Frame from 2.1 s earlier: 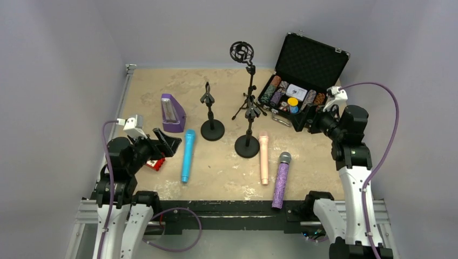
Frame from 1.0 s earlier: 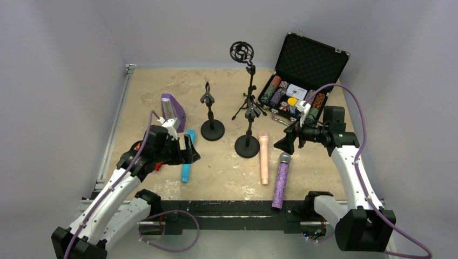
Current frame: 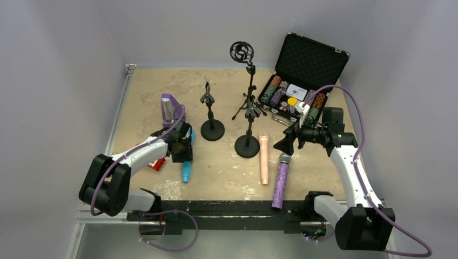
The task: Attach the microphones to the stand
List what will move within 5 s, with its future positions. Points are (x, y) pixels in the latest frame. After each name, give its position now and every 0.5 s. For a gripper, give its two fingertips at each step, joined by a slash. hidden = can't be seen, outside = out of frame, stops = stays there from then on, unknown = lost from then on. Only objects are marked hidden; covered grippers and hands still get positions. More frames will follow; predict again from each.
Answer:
blue microphone: (188, 156) (184, 149) (182, 126) (207, 99) (229, 84) (245, 74) (252, 77) (256, 85) (270, 91) (275, 94) (277, 95)
robot's left gripper: (184, 161)/(192, 160) (182, 155)/(189, 155) (181, 136)/(187, 138) (212, 110)/(216, 115) (232, 93)/(236, 98) (251, 86)/(255, 90) (256, 87)/(260, 91) (199, 105)/(215, 117) (196, 130)/(214, 138) (201, 112)/(216, 118) (211, 103)/(212, 104)
robot's right gripper: (274, 146)/(283, 132) (275, 147)/(284, 133) (285, 136)/(294, 112) (268, 139)/(267, 112) (259, 130)/(256, 108) (249, 117)/(245, 101) (245, 114)/(243, 110) (250, 123)/(249, 117) (264, 125)/(264, 117) stops

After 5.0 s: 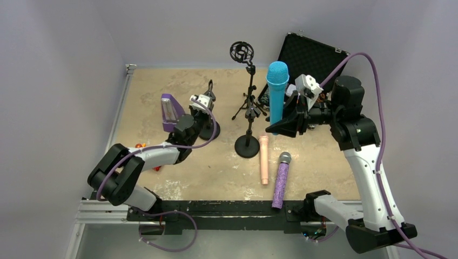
blue microphone: (277, 95) (269, 109) (261, 124) (255, 129) (253, 130) (248, 131) (240, 131) (238, 128) (237, 124) (235, 121) (233, 126)
black round-base microphone stand: (209, 115) (215, 135) (220, 155) (223, 167) stops
robot's left gripper: (211, 103)/(212, 104) (222, 136)/(223, 137) (232, 152)/(232, 154) (221, 148)/(226, 162) (205, 147)/(214, 164) (198, 147)/(207, 170) (203, 142)/(212, 164) (203, 137)/(213, 160) (211, 140)/(220, 162) (213, 139)/(223, 159) (218, 146)/(221, 153)
robot's right gripper: (266, 127)/(266, 119) (266, 133)/(265, 125) (260, 153)/(259, 146) (256, 154)/(255, 147) (255, 155)/(254, 147) (251, 156)/(249, 148) (247, 155)/(246, 148) (246, 153)/(245, 146) (245, 151)/(244, 144) stops

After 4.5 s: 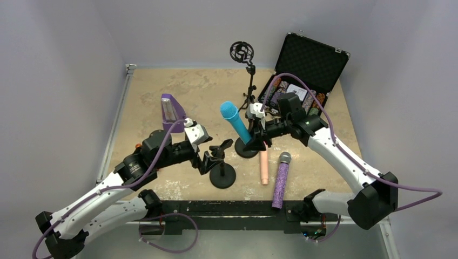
blue microphone: (235, 121) (233, 126) (229, 133) (224, 138) (224, 139) (226, 142) (228, 145) (228, 145) (227, 145) (227, 144) (213, 113)
black round-base microphone stand: (223, 167) (223, 166) (223, 166) (223, 168) (223, 169) (223, 171) (223, 172) (223, 172) (223, 172) (223, 172) (210, 145)
robot's left gripper: (213, 139)/(223, 159) (218, 146)/(221, 153) (218, 149)/(221, 157) (217, 151)/(221, 160) (218, 153)/(221, 162) (212, 146)/(220, 166) (211, 147)/(218, 172) (223, 139)/(227, 165) (230, 137)/(234, 157) (231, 144)/(234, 154) (212, 115)/(219, 123)
robot's right gripper: (243, 148)/(243, 142) (242, 149)/(240, 142) (234, 154)/(232, 147) (233, 157)/(230, 150) (231, 162)/(228, 155) (232, 165)/(228, 155) (242, 171)/(234, 152) (250, 170)/(243, 149) (252, 170)/(245, 150) (254, 170)/(247, 149) (261, 166)/(257, 144)

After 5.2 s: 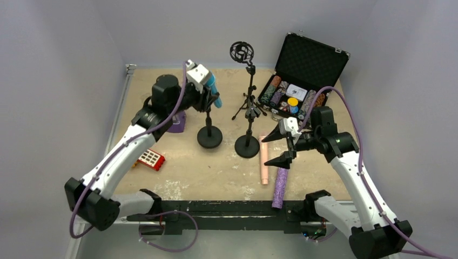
blue microphone: (213, 89) (205, 68) (198, 54) stops
black round-base microphone stand: (209, 125) (204, 103) (201, 88) stops
robot's left gripper: (210, 89)/(217, 96) (197, 53)/(206, 57) (191, 50)/(207, 57) (171, 61)/(194, 66) (172, 111)/(190, 111) (199, 139)/(214, 146) (210, 150)/(226, 159) (214, 123)/(231, 126) (232, 103)/(251, 101) (243, 104)/(259, 103) (246, 103)/(250, 104)
robot's right gripper: (264, 163)/(262, 142) (267, 161)/(266, 140) (268, 160)/(267, 139) (269, 158)/(269, 137) (274, 151)/(278, 130) (276, 150)/(281, 130) stops

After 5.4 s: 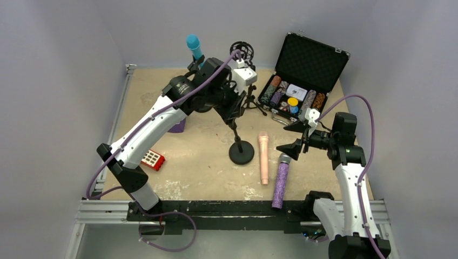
pink microphone: (264, 158) (264, 158) (264, 158) (264, 158) (264, 158) (264, 158) (265, 152) (273, 138) (274, 122) (270, 106) (268, 103)
robot's left gripper: (238, 113)/(241, 115) (236, 112)/(245, 127) (210, 106)/(226, 125) (196, 143)/(212, 156) (195, 148)/(210, 158) (195, 148)/(211, 157) (196, 149)/(210, 160) (200, 140)/(213, 157) (211, 128)/(220, 152) (231, 111)/(238, 136) (238, 108)/(244, 132)
robot's right gripper: (277, 147)/(284, 128) (277, 147)/(284, 128) (276, 144)/(282, 129) (263, 141)/(273, 134) (259, 143)/(272, 142) (256, 147)/(268, 147) (259, 142)/(264, 141) (268, 128)/(272, 124) (271, 118)/(273, 110) (265, 107)/(265, 98) (264, 104)/(264, 95)

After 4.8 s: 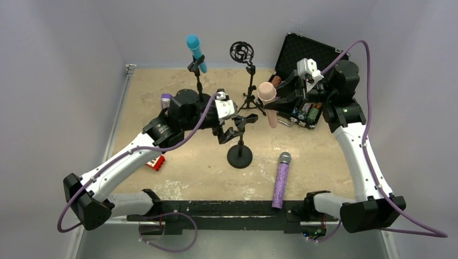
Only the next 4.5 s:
pink microphone: (269, 103) (264, 104) (261, 107) (255, 114) (256, 117) (256, 119) (264, 122) (270, 125) stops
black round-base microphone stand: (241, 144) (241, 144) (242, 145) (244, 147) (246, 151) (250, 155) (253, 157) stops
robot's left gripper: (238, 108)/(244, 132) (242, 112)/(246, 128) (245, 118)/(247, 124) (244, 120)/(247, 127) (243, 121)/(247, 127) (243, 122)/(247, 129) (238, 119)/(247, 137) (235, 126)/(243, 145) (240, 139)/(248, 159) (254, 141)/(260, 158)
robot's right gripper: (265, 104)/(264, 95) (261, 104)/(261, 95) (257, 109)/(256, 100) (250, 115)/(249, 107) (252, 113)/(252, 106) (251, 116)/(252, 109) (253, 124)/(252, 113) (256, 129)/(254, 114) (268, 127)/(265, 102) (280, 121)/(286, 100)

